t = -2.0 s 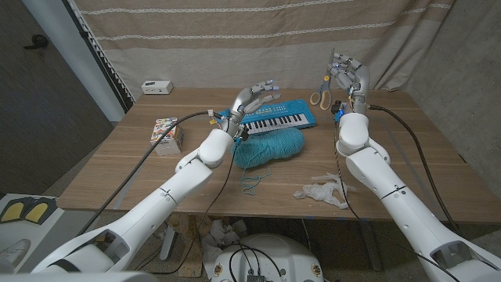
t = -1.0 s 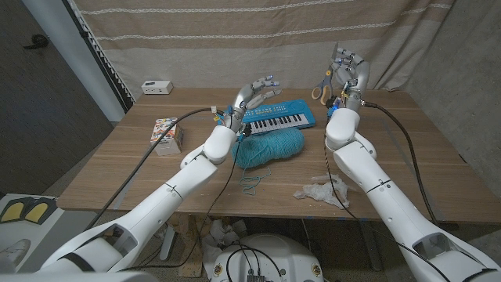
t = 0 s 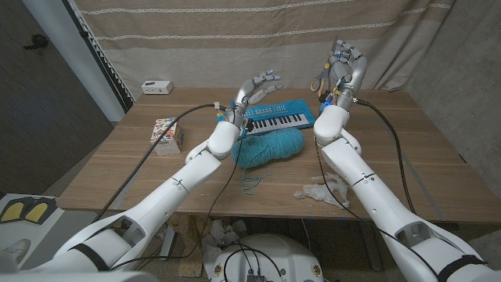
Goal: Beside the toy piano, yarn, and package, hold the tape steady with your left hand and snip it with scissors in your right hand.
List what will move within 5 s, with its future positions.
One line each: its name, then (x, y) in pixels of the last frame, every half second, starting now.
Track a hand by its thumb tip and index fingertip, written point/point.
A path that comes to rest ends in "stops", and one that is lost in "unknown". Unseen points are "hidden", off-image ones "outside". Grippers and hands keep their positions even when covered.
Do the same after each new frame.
left hand: (282, 85)/(272, 71) (285, 84)/(274, 70) (288, 84)/(276, 69) (291, 86)/(280, 71) (294, 88)/(284, 72) (297, 90)/(288, 73) (301, 91)/(291, 74) (304, 92)/(294, 75) (308, 92)/(297, 76) (310, 93)/(300, 76) (312, 94)/(302, 77)

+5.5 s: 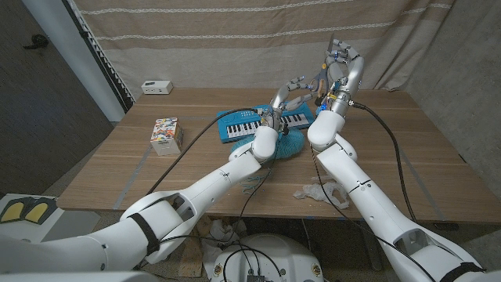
grey and yellow scissors: (323, 72) (321, 73) (320, 73) (320, 72) (319, 72) (318, 72) (317, 72) (314, 73) stops
right hand: (326, 53)/(333, 42) (325, 53)/(331, 42) (324, 53)/(331, 41) (323, 53)/(329, 40) (321, 53)/(327, 41) (320, 54)/(325, 42) (318, 55)/(323, 43) stops

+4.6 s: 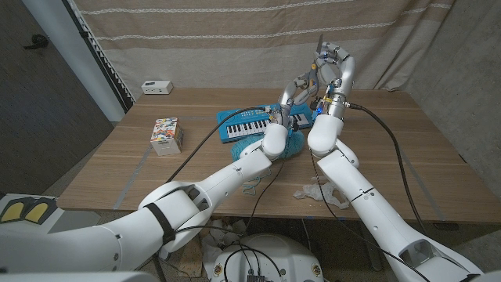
grey and yellow scissors: (312, 72) (312, 72) (310, 72) (309, 71) (306, 70) (295, 71) (285, 71) (279, 70) (278, 71) (276, 72) (272, 72)
left hand: (315, 88)/(310, 78) (314, 87)/(309, 78) (313, 86)/(308, 78) (312, 86)/(308, 78) (310, 85)/(305, 78) (300, 86)/(294, 80) (290, 86)/(284, 82) (286, 87)/(279, 83) (284, 88)/(277, 84) (282, 89)/(276, 85) (279, 89)/(274, 86)
right hand: (315, 54)/(323, 45) (315, 54)/(323, 45) (315, 50)/(323, 44) (315, 46)/(328, 40) (318, 43)/(333, 38) (326, 43)/(339, 39) (332, 44)/(343, 40) (335, 46)/(346, 41) (336, 47)/(347, 43) (334, 51)/(348, 44) (331, 55)/(347, 48)

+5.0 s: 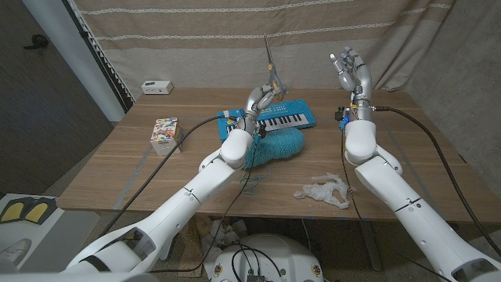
grey and yellow scissors: (272, 72) (272, 72) (275, 72) (277, 71) (279, 72) (282, 75) (280, 67) (277, 57) (276, 52) stops
left hand: (279, 89)/(274, 86) (279, 89)/(274, 86) (282, 88)/(276, 86) (282, 87)/(278, 86) (282, 87)/(279, 86) (282, 87)/(282, 88) (281, 81)/(283, 80) (279, 74)/(284, 69) (278, 70)/(284, 64) (278, 69)/(283, 61) (276, 69)/(280, 59)

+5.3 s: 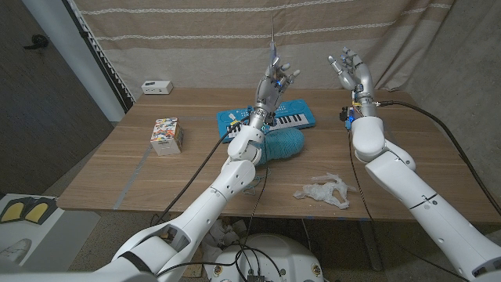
grey and yellow scissors: (274, 55) (272, 60) (273, 63) (275, 67) (276, 72) (276, 76) (274, 79) (276, 79) (279, 79) (282, 80) (285, 80)
left hand: (275, 70)/(278, 58) (272, 71)/(273, 57) (275, 74)/(276, 60) (277, 77)/(278, 63) (278, 81)/(280, 67) (278, 83)/(278, 67) (277, 83)/(275, 66) (278, 83)/(277, 66) (281, 83)/(281, 67) (284, 83)/(286, 68) (287, 84)/(291, 69)
right hand: (330, 56)/(345, 49) (329, 56)/(344, 49) (328, 55)/(344, 47) (327, 54)/(343, 46) (326, 51)/(344, 43) (326, 50)/(344, 42) (326, 49)/(344, 41) (327, 48)/(346, 40) stops

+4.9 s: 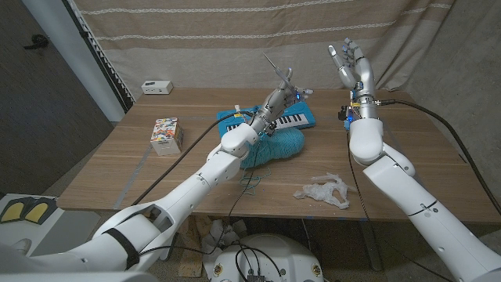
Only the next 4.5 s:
grey and yellow scissors: (285, 80) (284, 79) (282, 79) (279, 79) (276, 78) (273, 77) (270, 77) (267, 78) (267, 84) (267, 90)
left hand: (287, 84)/(290, 69) (286, 83)/(291, 70) (284, 84)/(289, 71) (282, 85)/(287, 72) (279, 84)/(283, 70) (276, 83)/(280, 68) (273, 83)/(278, 67) (270, 84)/(276, 68) (269, 88)/(277, 72) (268, 94)/(275, 77)
right hand: (330, 46)/(348, 39) (331, 45)/(348, 39) (334, 44)/(352, 38) (339, 43)/(357, 36) (342, 43)/(361, 37) (345, 44)/(364, 37) (347, 44)/(366, 37) (349, 44)/(368, 37) (349, 45)/(368, 36) (347, 48)/(366, 38)

